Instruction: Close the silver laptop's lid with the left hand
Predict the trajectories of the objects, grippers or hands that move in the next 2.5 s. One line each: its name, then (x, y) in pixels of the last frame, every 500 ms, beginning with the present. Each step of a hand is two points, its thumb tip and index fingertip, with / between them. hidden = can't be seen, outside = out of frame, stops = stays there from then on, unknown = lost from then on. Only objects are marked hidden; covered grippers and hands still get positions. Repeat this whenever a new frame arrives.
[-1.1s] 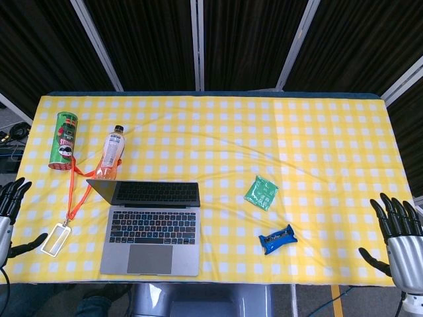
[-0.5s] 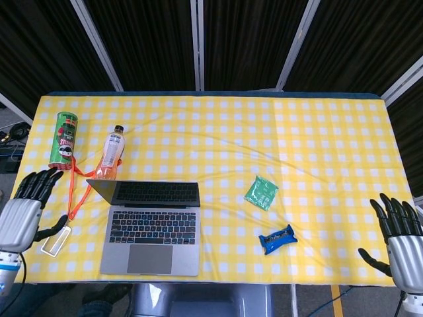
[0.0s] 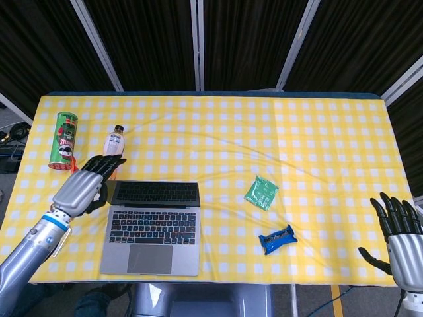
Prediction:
silver laptop: (151, 228) (151, 228) (150, 237) stops
left robot hand: (104, 184)/(126, 160) (117, 197)/(141, 172) (118, 204)/(141, 193) (122, 222)/(146, 218) (128, 246)/(150, 246) (134, 257)/(152, 259)

